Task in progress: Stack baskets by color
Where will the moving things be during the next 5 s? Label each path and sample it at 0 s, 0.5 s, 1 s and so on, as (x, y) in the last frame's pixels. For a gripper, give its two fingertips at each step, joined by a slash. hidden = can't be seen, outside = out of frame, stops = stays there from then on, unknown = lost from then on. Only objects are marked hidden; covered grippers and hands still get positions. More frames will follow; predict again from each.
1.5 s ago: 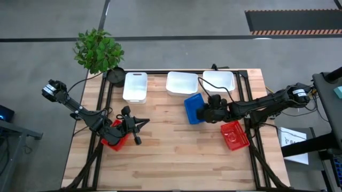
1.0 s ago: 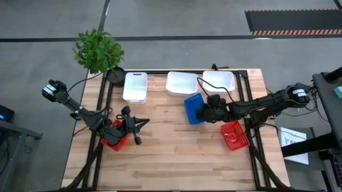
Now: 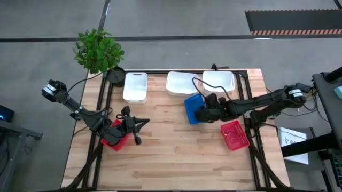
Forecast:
robot's right gripper: (199, 106)/(204, 104) (198, 107)/(201, 105) (203, 104)/(208, 102) (202, 107)/(206, 105) (204, 106)/(204, 106) (205, 105)/(205, 105) (203, 105)/(203, 105) (202, 106)/(203, 106) (201, 106)/(206, 104) (203, 115)/(205, 113) (212, 139)/(214, 135)

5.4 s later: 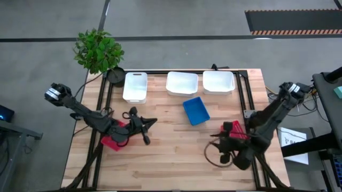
white basket: (182, 84) (182, 84) (182, 84) (182, 84) (182, 84) (182, 84) (182, 84) (182, 84) (183, 83) (187, 79) (195, 75)
robot's left gripper: (157, 119)/(157, 119) (175, 122)/(175, 122) (184, 114)/(184, 114) (183, 100)/(183, 100) (178, 107)/(178, 107) (169, 109)/(169, 109) (162, 109)/(162, 109) stops
robot's right gripper: (210, 142)/(210, 136) (210, 135)/(209, 134) (211, 112)/(211, 112) (207, 97)/(207, 97) (199, 98)/(200, 96) (187, 100)/(187, 94) (179, 97)/(179, 91) (180, 95)/(181, 90) (181, 93)/(181, 93) (181, 89)/(182, 89) (195, 86)/(195, 86)

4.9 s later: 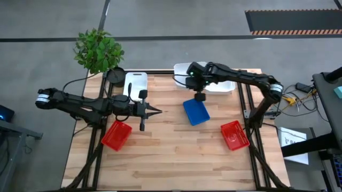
white basket: (191, 75) (211, 74) (219, 77) (220, 78) (219, 80) stops
robot's left gripper: (162, 111)/(162, 111) (162, 111)/(162, 111) (162, 111)/(162, 111) (162, 111)/(162, 111) (162, 111)/(162, 111) (162, 111)/(162, 111) (162, 111)/(162, 111) (162, 111)/(162, 111) (165, 104)/(165, 104) (168, 100)/(168, 100) (158, 91)/(158, 92)
robot's right gripper: (192, 87)/(192, 87) (210, 83)/(210, 83) (218, 88)/(218, 88) (218, 87)/(218, 87) (218, 88)/(218, 87) (219, 87)/(220, 84) (218, 88)/(218, 88) (217, 84)/(217, 84) (206, 95)/(206, 95) (202, 106)/(202, 106) (207, 105)/(207, 105)

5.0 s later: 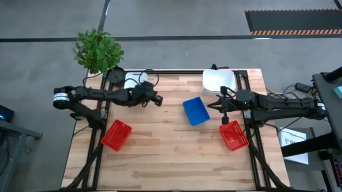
white basket: (135, 87) (135, 87) (135, 87) (135, 87) (135, 87) (136, 87) (144, 86) (154, 91) (158, 94) stops
robot's left gripper: (158, 91)/(158, 92) (149, 89)/(149, 89) (147, 88)/(148, 89) (145, 86)/(149, 87) (146, 87)/(150, 88) (147, 88)/(150, 89) (152, 92)/(153, 93) (158, 102)/(158, 102) (160, 105)/(160, 105) (161, 104)/(162, 107) (163, 99)/(165, 105)

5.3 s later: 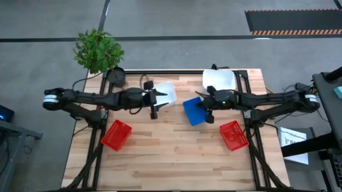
white basket: (159, 95) (159, 95) (159, 95) (159, 95) (160, 95) (161, 94) (173, 86) (196, 79) (209, 77) (215, 77) (220, 78)
robot's left gripper: (167, 94)/(168, 101) (162, 90)/(164, 97) (159, 95)/(160, 103) (152, 96)/(153, 104) (144, 94)/(145, 103) stops
robot's right gripper: (196, 105)/(196, 105) (178, 105)/(178, 102) (164, 108)/(164, 101) (163, 108)/(162, 101) (163, 107)/(162, 105) (163, 105)/(163, 105) (175, 98)/(175, 98) (197, 90)/(197, 90) (214, 88)/(214, 88) (219, 87)/(219, 87) (221, 87)/(221, 87)

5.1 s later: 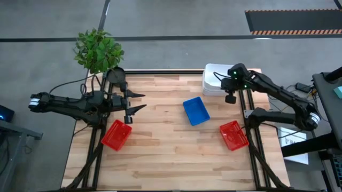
robot's right gripper: (221, 87)/(221, 87) (220, 88)/(220, 88) (221, 87)/(221, 85) (222, 85)/(223, 83) (235, 76)/(235, 76) (236, 80)/(236, 80) (237, 78)/(237, 78) (236, 75)/(236, 75) (219, 87)/(221, 83) (212, 90)/(213, 85) (213, 89)/(214, 85)

